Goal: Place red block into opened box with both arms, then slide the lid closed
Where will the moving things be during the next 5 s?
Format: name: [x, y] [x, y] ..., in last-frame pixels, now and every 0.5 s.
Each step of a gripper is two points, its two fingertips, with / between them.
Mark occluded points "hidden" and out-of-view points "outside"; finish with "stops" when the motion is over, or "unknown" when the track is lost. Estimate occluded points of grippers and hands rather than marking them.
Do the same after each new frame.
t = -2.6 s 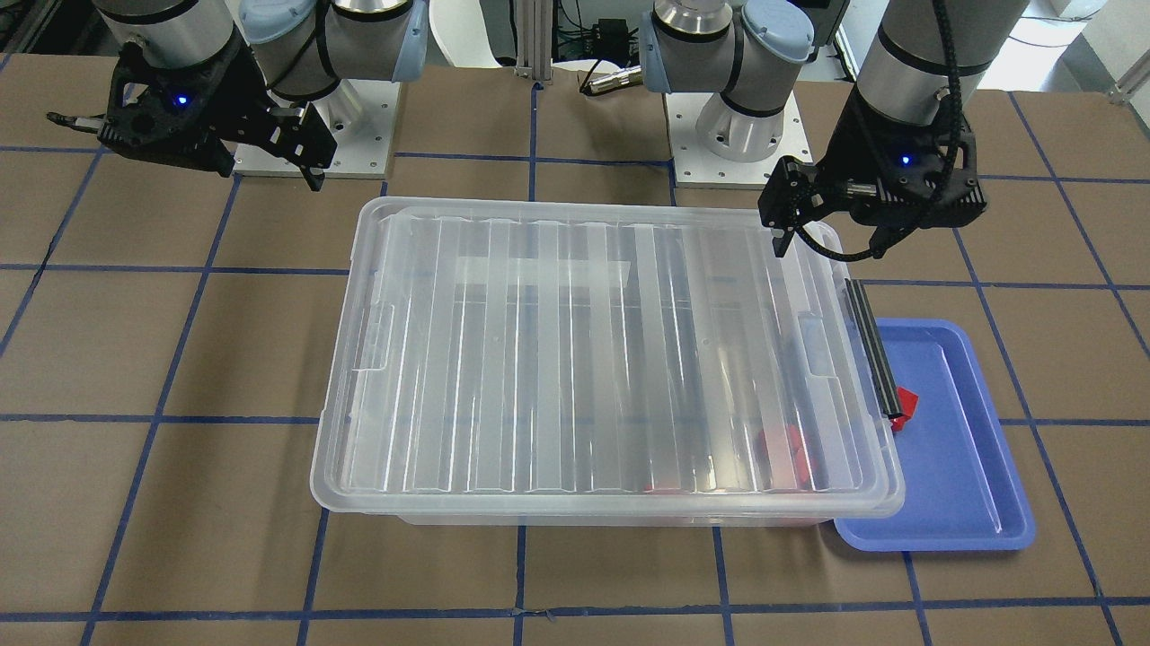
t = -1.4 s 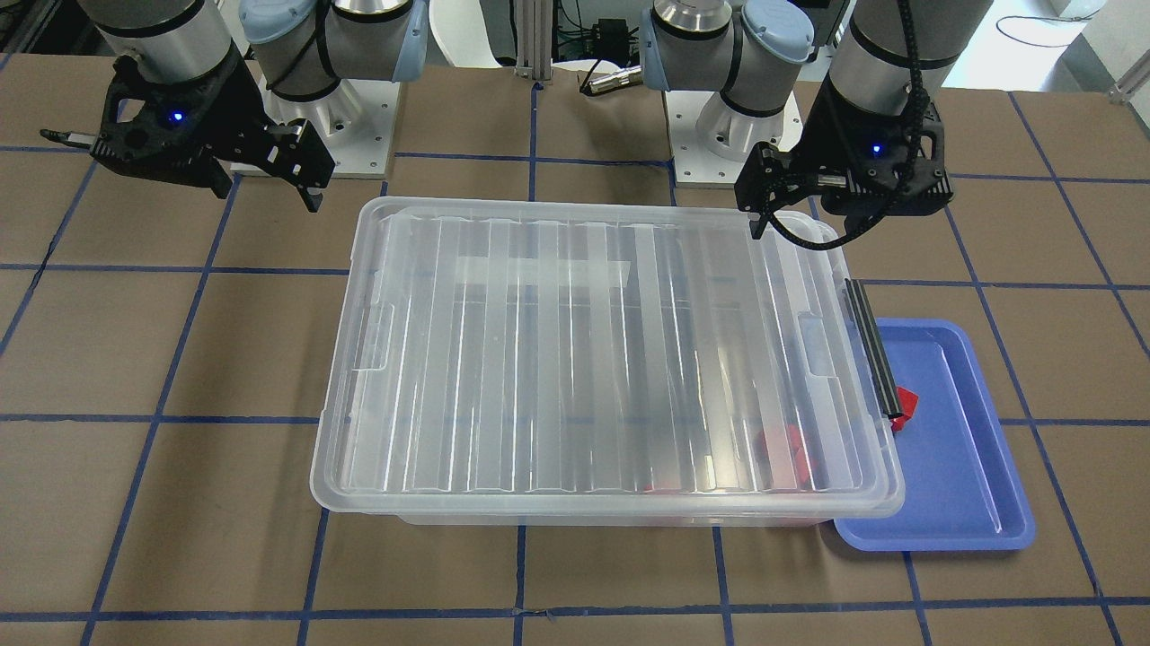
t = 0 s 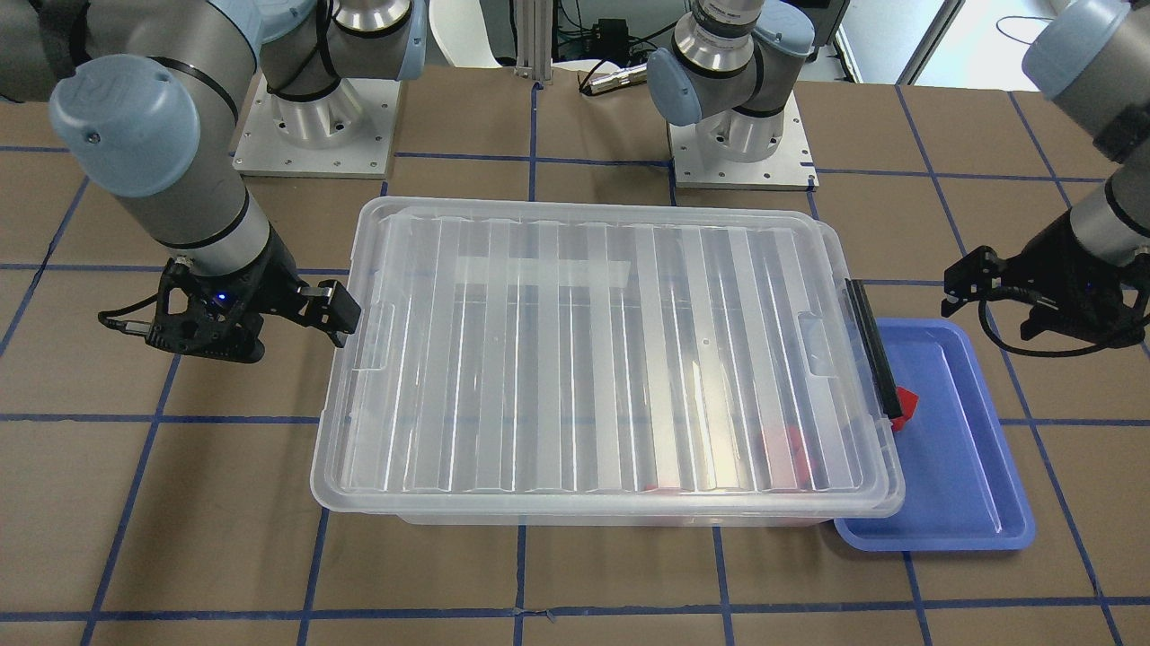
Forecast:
clear plastic box lid: [604, 355] [604, 355] [604, 355] [604, 355] [589, 355] [569, 354] [545, 353] [508, 353] [459, 352] [432, 352] [415, 352]
red block: [902, 407] [902, 407] [902, 407] [902, 407] [903, 408] [903, 410] [907, 412] [924, 412] [955, 397] [929, 380] [869, 368]
robot's left gripper: [1017, 333]/[944, 312] [987, 381]/[923, 351] [957, 406]/[897, 374] [933, 412]/[877, 382] [929, 411]/[874, 386] [913, 410]/[882, 396] [915, 410]/[894, 401] [935, 411]/[912, 402] [971, 394]/[946, 384] [964, 378]/[936, 368] [873, 358]/[844, 349]
robot's right gripper: [339, 339]/[261, 328] [346, 344]/[270, 334] [350, 349]/[274, 339] [351, 353]/[276, 343] [349, 355]/[274, 345] [331, 356]/[255, 348] [302, 361]/[224, 353] [263, 363]/[184, 355] [211, 364]/[130, 358] [174, 365]/[90, 361] [166, 367]/[81, 363]

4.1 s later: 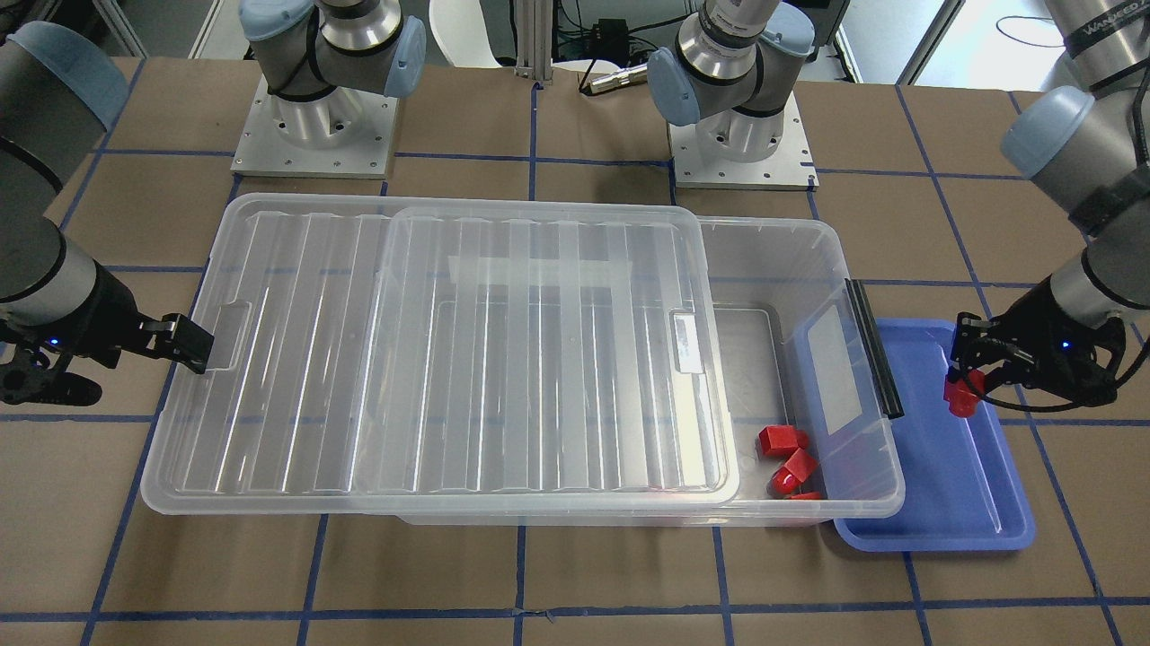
clear plastic box lid: [447, 352] [427, 352] [412, 352] [401, 352] stops
red block: [963, 393] [917, 376] [849, 367] [767, 363] [751, 369] [737, 375] [723, 382] stops
robot's left gripper: [975, 389]/[949, 379] [952, 375]/[923, 364] [843, 354]/[814, 346] [778, 357]/[752, 351] [764, 359]/[739, 353] [762, 359]/[737, 354] [782, 363]/[731, 353] [828, 350]/[751, 338] [833, 270]/[744, 256] [853, 226]/[760, 214] [856, 241]/[765, 230]
robot's right gripper: [199, 364]/[117, 358] [171, 366]/[87, 361] [164, 367]/[79, 363] [150, 366]/[65, 362] [150, 364]/[65, 359] [142, 362]/[54, 357] [127, 342]/[34, 338] [112, 305]/[14, 298] [93, 316]/outside [96, 326]/[6, 326] [125, 337]/[41, 337]

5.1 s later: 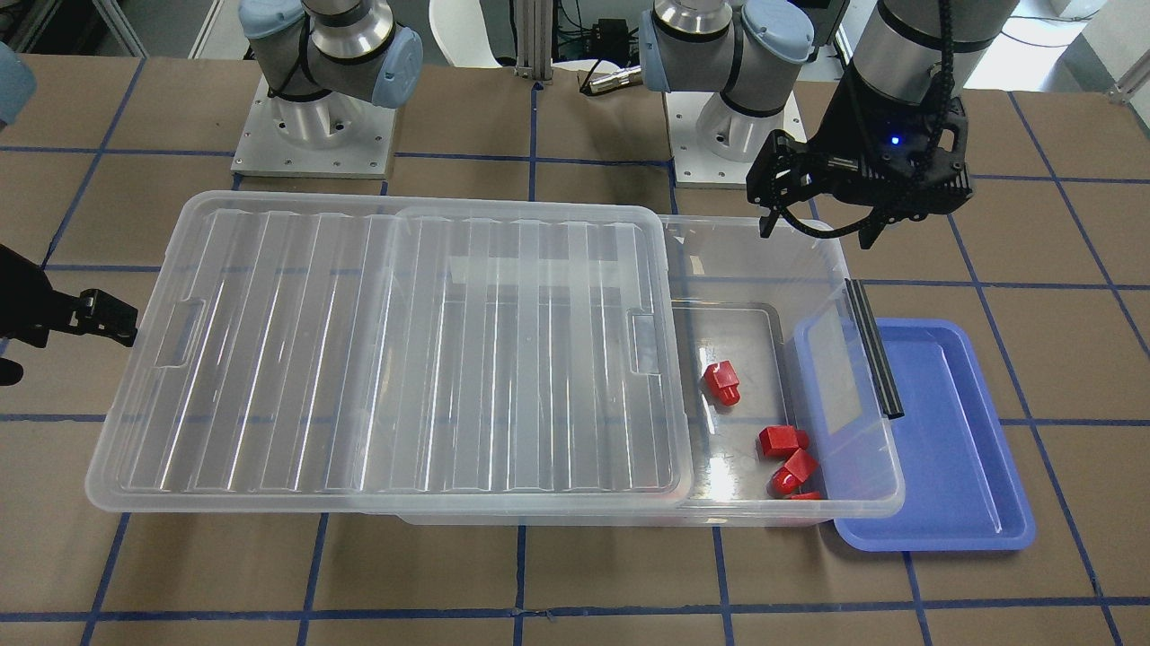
clear plastic box lid: [399, 352] [428, 353] [456, 353] [510, 353] [562, 353] [574, 353] [586, 353] stops
robot's left gripper: [857, 243]/[766, 232] [861, 245]/[771, 236] [863, 245]/[773, 235] [865, 238]/[774, 228] [877, 235]/[785, 228] [882, 233]/[790, 227] [887, 232]/[795, 226] stops
robot's right gripper: [128, 337]/[46, 337] [143, 336]/[61, 335] [187, 342]/[106, 338] [246, 350]/[168, 340] [299, 351]/[224, 337] [317, 352]/[243, 336] [321, 351]/[247, 336] [308, 352]/[231, 336] [292, 268]/[207, 252] [311, 183]/[228, 169] [315, 180]/[234, 166]

